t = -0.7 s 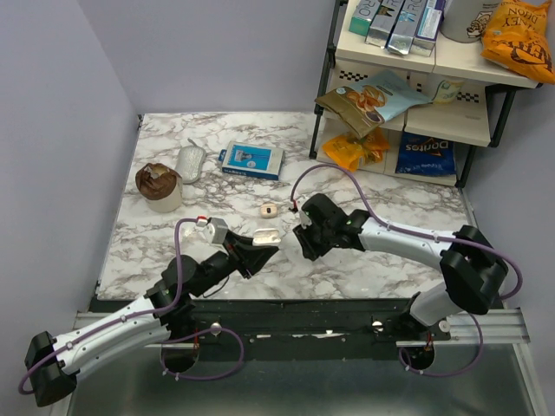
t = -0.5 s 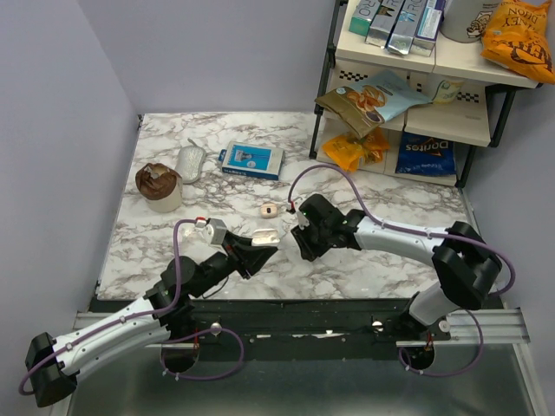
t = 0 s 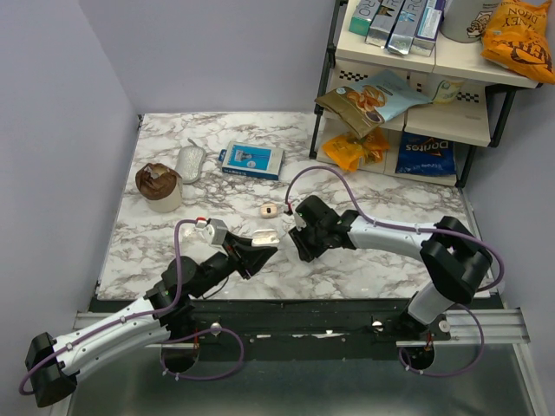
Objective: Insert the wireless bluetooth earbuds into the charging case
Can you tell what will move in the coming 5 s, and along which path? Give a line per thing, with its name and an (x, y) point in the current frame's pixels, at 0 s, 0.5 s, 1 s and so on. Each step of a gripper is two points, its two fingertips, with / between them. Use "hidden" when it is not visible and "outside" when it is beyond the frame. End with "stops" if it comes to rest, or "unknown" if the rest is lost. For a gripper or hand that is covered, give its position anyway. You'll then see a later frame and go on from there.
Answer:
white charging case: (265, 237) (265, 237) (265, 237) (265, 237) (265, 237) (266, 236) (281, 240) (299, 253) (304, 262) stops
white earbud: hidden hidden hidden hidden hidden hidden (323, 256) (318, 262) (311, 265) (305, 264) (302, 262)
robot's left gripper: (273, 243)/(277, 247) (272, 243)/(276, 247) (273, 243)/(276, 247) (273, 243)/(276, 247) (273, 243)/(277, 248) (273, 242)/(277, 247) (284, 241)/(287, 247) (311, 257)/(311, 265) (315, 266)/(314, 274) stops
robot's right gripper: (301, 258)/(308, 252) (304, 253)/(311, 249) (308, 249)/(310, 248) (311, 246)/(311, 246) (315, 244)/(315, 244) (313, 235)/(313, 235) (322, 238)/(322, 238) (325, 258)/(325, 258) (313, 265)/(313, 265) (308, 262)/(308, 262) (305, 259)/(305, 259)

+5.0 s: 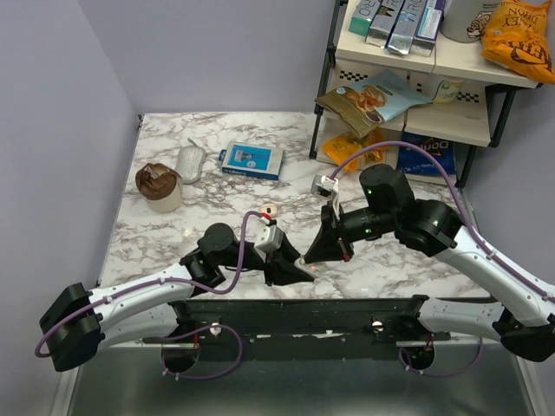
white charging case: (304, 265) (304, 265) (304, 264) (304, 261) (305, 257) (307, 257) (306, 255) (306, 248) hidden hidden hidden
robot's left gripper: (316, 270)/(315, 278) (316, 268)/(315, 276) (315, 266)/(315, 274) (315, 264)/(315, 273) (315, 261)/(315, 269) (314, 262)/(313, 271) (314, 259)/(313, 267) (314, 254)/(314, 262) (321, 237)/(325, 241) (319, 218)/(325, 219) (313, 220)/(323, 220)
robot's right gripper: (305, 259)/(305, 259) (304, 259)/(304, 259) (303, 259)/(303, 259) (302, 258)/(303, 255) (304, 255)/(306, 246) (322, 223)/(328, 216) (313, 235)/(317, 231) (313, 245)/(316, 240) (337, 219)/(347, 215) (344, 223)/(354, 219) (344, 222)/(354, 219)

